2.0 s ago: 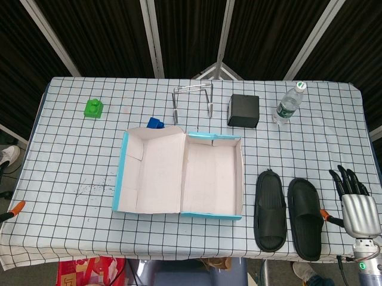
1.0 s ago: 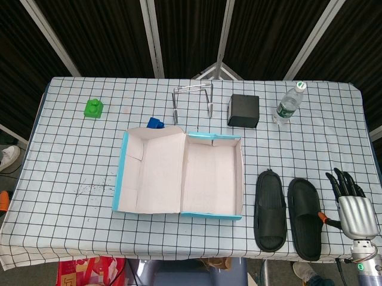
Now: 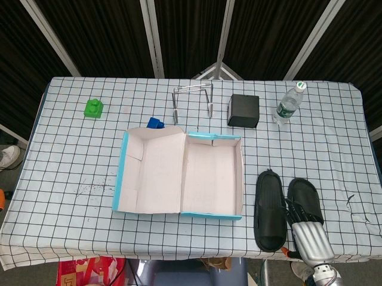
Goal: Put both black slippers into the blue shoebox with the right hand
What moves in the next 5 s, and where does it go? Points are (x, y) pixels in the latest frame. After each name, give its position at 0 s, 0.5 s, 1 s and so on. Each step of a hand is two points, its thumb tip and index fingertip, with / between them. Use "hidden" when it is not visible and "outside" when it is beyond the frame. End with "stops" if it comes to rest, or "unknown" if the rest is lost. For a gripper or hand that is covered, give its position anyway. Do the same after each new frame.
black slipper: (270, 211) (270, 211) (270, 211) (269, 210) (264, 209) (277, 190) (264, 166) (228, 161) (205, 168) (198, 174) (194, 175)
right robot hand: (282, 248)/(281, 207) (269, 241)/(267, 204) (267, 238)/(264, 203) (267, 237)/(264, 206) (263, 235)/(263, 208) (275, 220)/(276, 191) (266, 198)/(266, 166) (230, 189)/(229, 156) (207, 192)/(212, 158) (200, 192)/(206, 161) (196, 191)/(202, 161)

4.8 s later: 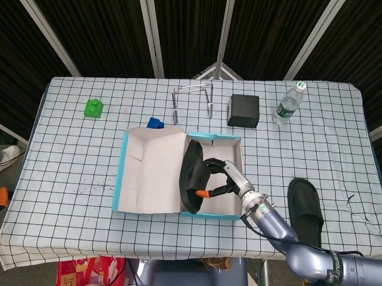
black slipper: (194, 177) (193, 173) (193, 174) (196, 175) (195, 175) (201, 175) (199, 177) (200, 175) stops
right robot hand: (196, 192)/(202, 163) (195, 188)/(201, 159) (196, 189)/(202, 161) (197, 190)/(204, 163) (198, 196)/(205, 169) (201, 198)/(208, 171) (200, 201)/(207, 173) (202, 198)/(205, 166) (214, 201)/(213, 162) (228, 193)/(228, 151) (265, 187)/(267, 145)

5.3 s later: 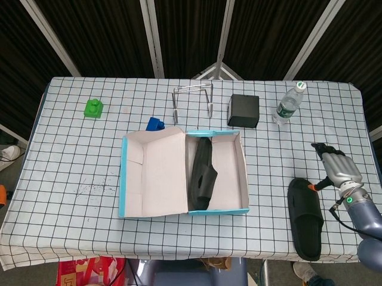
black slipper: (306, 219) (306, 219) (306, 219) (306, 219) (306, 219) (305, 219) (303, 219) (303, 218) (296, 198) (266, 179) (230, 164)
left robot hand: (2, 185)/(0, 152) (0, 182)/(0, 149) (0, 177)/(0, 144) stops
right robot hand: (309, 186)/(312, 144) (319, 200)/(313, 161) (318, 210)/(310, 173) (316, 213)/(310, 178) (312, 216)/(306, 182) (305, 215)/(300, 182) (303, 213)/(298, 181) (305, 211)/(300, 180) (299, 191)/(298, 161) (270, 174)/(271, 145) (236, 162)/(237, 134)

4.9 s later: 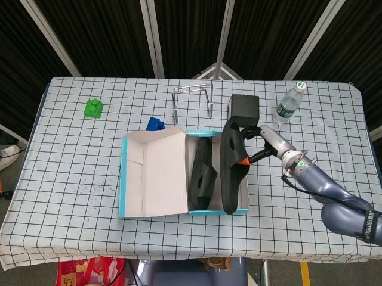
black slipper: (233, 166) (220, 160) (223, 159) (220, 169) (214, 173) (214, 174) (214, 176) (219, 180) stops
right robot hand: (238, 162)/(240, 135) (229, 161)/(227, 130) (233, 161)/(229, 130) (230, 170)/(225, 139) (223, 173)/(217, 142) (222, 174)/(217, 144) (221, 176)/(215, 147) (226, 181)/(221, 152) (227, 183)/(222, 154) (226, 181)/(221, 153) (227, 181)/(221, 150)

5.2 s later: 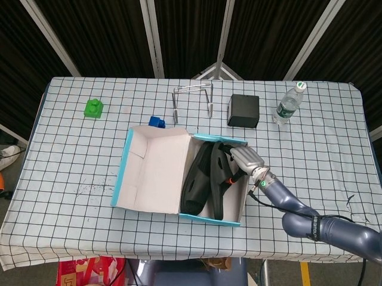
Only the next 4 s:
black slipper: (199, 179) (202, 179) (200, 182) (200, 180) (209, 189) stops
black slipper: (220, 179) (224, 180) (222, 184) (221, 181) (231, 190) (231, 187) stops
blue shoebox: (181, 175) (184, 176) (182, 179) (181, 177) (193, 186) stops
right robot hand: (227, 181)/(221, 148) (231, 184)/(225, 148) (227, 186)/(221, 151) (227, 182)/(220, 147) (243, 194)/(232, 160) (237, 185)/(227, 151) (245, 176)/(235, 138) (272, 161)/(271, 122) (316, 194)/(318, 156)

